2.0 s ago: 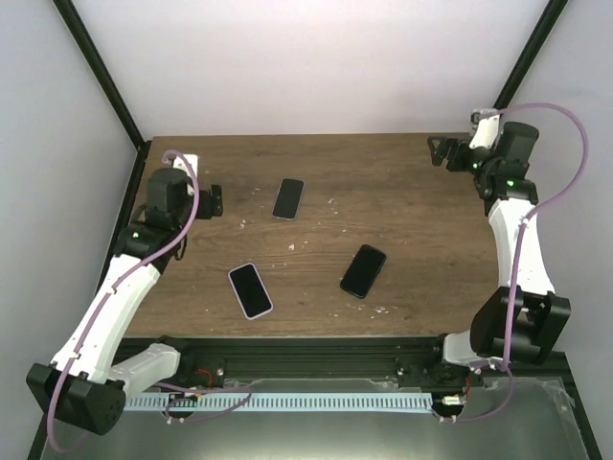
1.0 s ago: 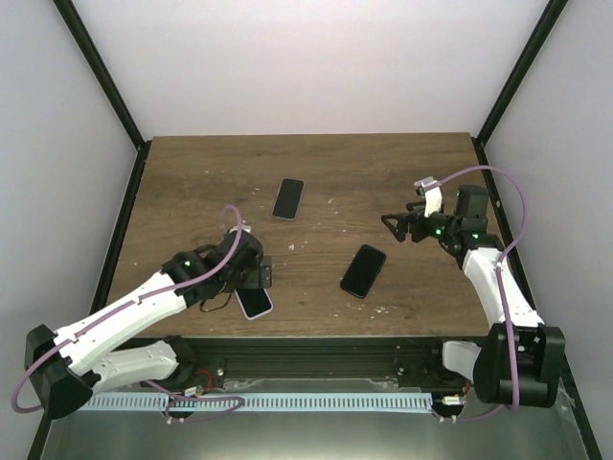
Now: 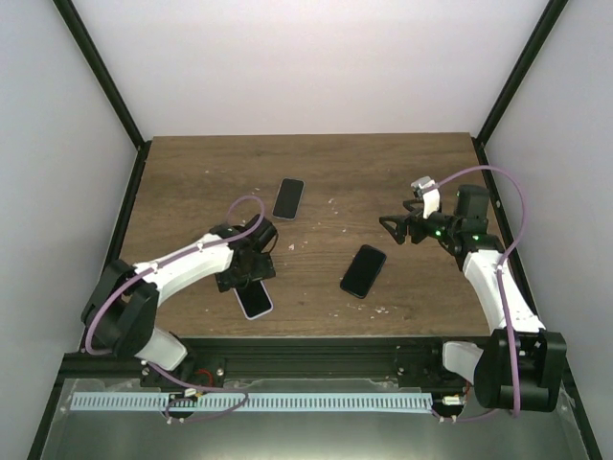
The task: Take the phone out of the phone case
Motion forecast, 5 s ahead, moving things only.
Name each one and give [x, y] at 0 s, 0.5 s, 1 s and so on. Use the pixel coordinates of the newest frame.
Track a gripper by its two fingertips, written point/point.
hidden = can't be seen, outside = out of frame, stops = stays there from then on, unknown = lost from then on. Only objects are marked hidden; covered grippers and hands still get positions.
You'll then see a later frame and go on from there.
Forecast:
silver phone with black screen: [251, 291] [251, 291] [251, 291] [278, 298] [285, 305] [285, 307] [285, 307] [288, 303] [296, 294] [297, 283] [298, 265]
lavender phone case: [251, 291] [251, 291] [251, 291] [278, 298] [285, 305] [285, 307] [285, 307] [288, 303] [296, 294] [297, 283] [298, 265]
robot's left gripper: [231, 283]/[265, 273] [234, 287]/[265, 277] [229, 289]/[262, 279] [267, 275]/[296, 276] [290, 292]/[310, 298] [259, 321]/[287, 321] [270, 305]/[296, 303] [267, 326]/[293, 324] [278, 285]/[307, 279] [280, 280]/[312, 279] [282, 280]/[309, 280]

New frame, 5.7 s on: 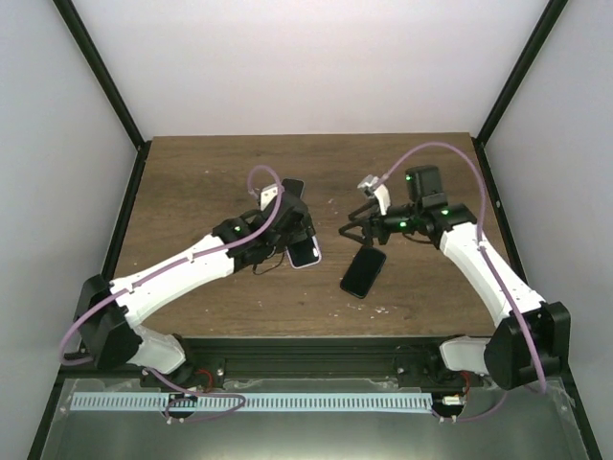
silver phone with black screen: [300, 239] [297, 224] [296, 220] [298, 219] [305, 216] [308, 221] [307, 228] stops
lavender phone case: [300, 239] [297, 224] [296, 220] [298, 219] [305, 216] [308, 221] [307, 228] stops
robot's left gripper: [281, 226]/[309, 216] [273, 216]/[299, 203] [277, 215]/[303, 202] [273, 214]/[300, 201] [254, 199]/[274, 195] [286, 216]/[291, 224] [299, 226]/[300, 230] [301, 225]/[301, 227] stops
robot's right gripper: [341, 231]/[350, 218] [314, 235]/[320, 225] [309, 231]/[312, 226] [303, 231]/[304, 230] [318, 228]/[319, 227] [321, 240]/[321, 238] [320, 243]/[320, 241] [320, 245]/[319, 239] [326, 255]/[324, 244] [331, 264]/[329, 252] [326, 262]/[323, 255]

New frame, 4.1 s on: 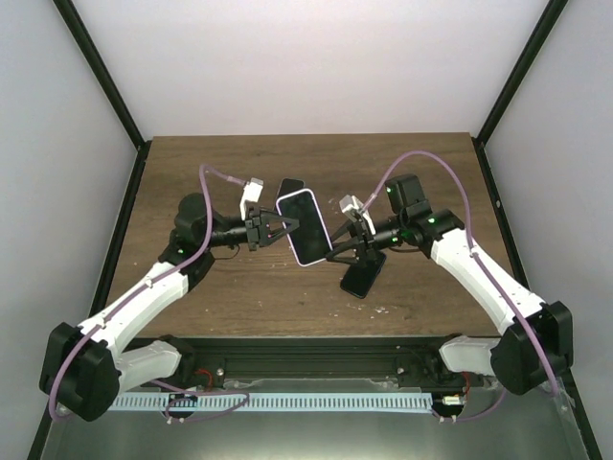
silver phone with black screen: [305, 227] [304, 228] [306, 231] [307, 236] [309, 238] [309, 239] [308, 237] [305, 237] [306, 232] [311, 231] [316, 234]
lavender phone case: [305, 227] [304, 228] [306, 231] [307, 236] [309, 238] [309, 239] [308, 237] [305, 237] [306, 232] [311, 231] [316, 234]
robot's left gripper: [298, 221]/[298, 223] [299, 224]/[299, 226] [301, 223]/[301, 225] [302, 229]/[302, 230] [302, 233]/[302, 234] [304, 231]/[303, 232] [303, 229]/[303, 230] [301, 231]/[300, 232] [301, 224]/[300, 225] [308, 229]/[308, 230] [311, 219]/[311, 221]
robot's right gripper: [327, 258]/[326, 246] [329, 262]/[327, 251] [325, 264]/[323, 257] [326, 273]/[323, 262] [328, 274]/[325, 264] [329, 278]/[326, 267] [327, 275]/[326, 269] [322, 275]/[320, 269] [321, 263]/[320, 257] [324, 250]/[321, 243] [325, 240]/[324, 240]

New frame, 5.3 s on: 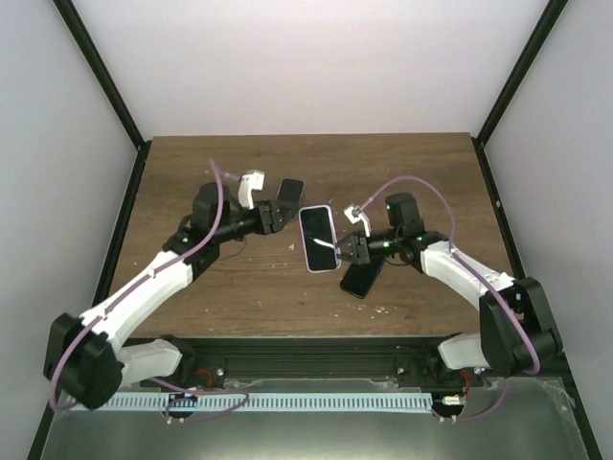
silver phone with black screen: [318, 239] [333, 238] [335, 239] [331, 243] [329, 245] [328, 245] [327, 245] [326, 243] [326, 242] [323, 238] [310, 238]
lavender phone case: [319, 239] [335, 238] [337, 239] [334, 242] [333, 244] [332, 244] [331, 244] [331, 243] [331, 242] [336, 236] [350, 216]
robot's left gripper: [287, 206]/[300, 207] [290, 249]/[307, 256] [311, 252]/[333, 263] [326, 247]/[344, 258] [321, 247]/[338, 259] [322, 246]/[339, 261] [322, 245]/[336, 259] [325, 247]/[332, 257] [327, 250]/[329, 251] [322, 248]/[324, 249] [302, 252]/[304, 253]
robot's right gripper: [327, 251]/[328, 251] [339, 249]/[340, 249] [340, 250]/[342, 251] [336, 254]/[337, 255] [334, 257]/[335, 258] [333, 257]/[334, 258] [332, 253]/[334, 254] [331, 253]/[332, 254] [331, 250]/[332, 251] [331, 248]/[332, 249] [353, 226]/[355, 225]

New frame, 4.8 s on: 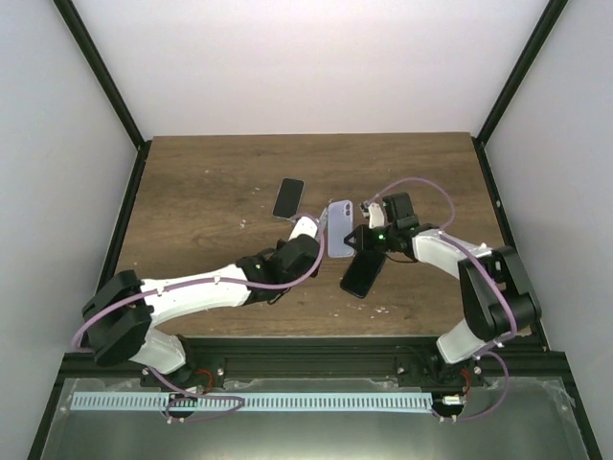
silver phone with black screen: [317, 233] [299, 245] [284, 259] [279, 268] [278, 266] [283, 257] [294, 245] [307, 229] [320, 212] [336, 208] [332, 198]
lavender phone case: [340, 229] [366, 197] [397, 203] [417, 211] [414, 217] [410, 221] stops
robot's left gripper: [310, 242]/[312, 243] [288, 254]/[289, 255] [269, 267]/[271, 267] [269, 276]/[271, 277] [266, 274]/[268, 275] [270, 264]/[272, 264] [288, 258]/[290, 259] [302, 238]/[304, 239] [318, 230]/[320, 231] [341, 232]/[342, 232] [336, 220]/[336, 221]
robot's right gripper: [345, 241]/[347, 241] [372, 205]/[374, 204] [410, 219]/[413, 218] [425, 224]/[427, 224] [420, 229]/[421, 229] [415, 224]/[426, 227] [416, 200]/[429, 202] [371, 197]/[379, 197] [334, 201]/[341, 202] [330, 204]/[334, 207] [331, 204]/[334, 207]

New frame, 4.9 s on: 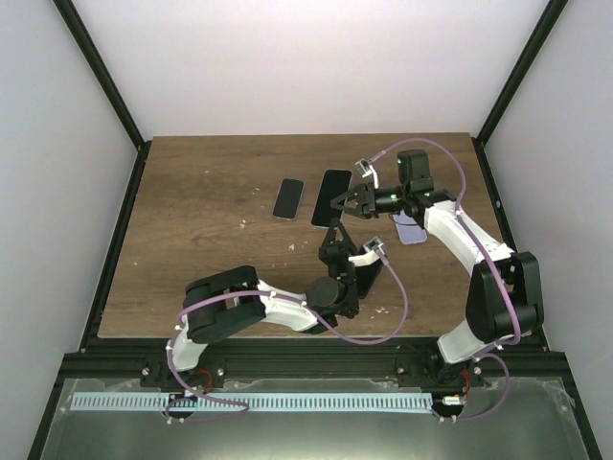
silver phone with black screen: [331, 198] [333, 196] [358, 175] [355, 191] [343, 212] [330, 217] stops
robot's left gripper: [335, 220]/[336, 221] [333, 217]/[343, 229] [283, 173]/[320, 181] [292, 137]/[326, 162] [268, 262]/[288, 275] [274, 269]/[294, 279] [277, 271]/[298, 281] [289, 267]/[317, 281] [333, 251]/[363, 272] [356, 250]/[383, 271] [352, 252]/[378, 273]
robot's right gripper: [331, 204]/[334, 207] [332, 203]/[333, 204] [359, 174]/[360, 174] [358, 207]/[359, 207] [342, 213]/[343, 213] [330, 221]/[331, 222] [331, 216]/[338, 221] [349, 217]/[363, 220] [415, 198]/[429, 200] [415, 199]/[427, 202] [414, 200]/[425, 203]

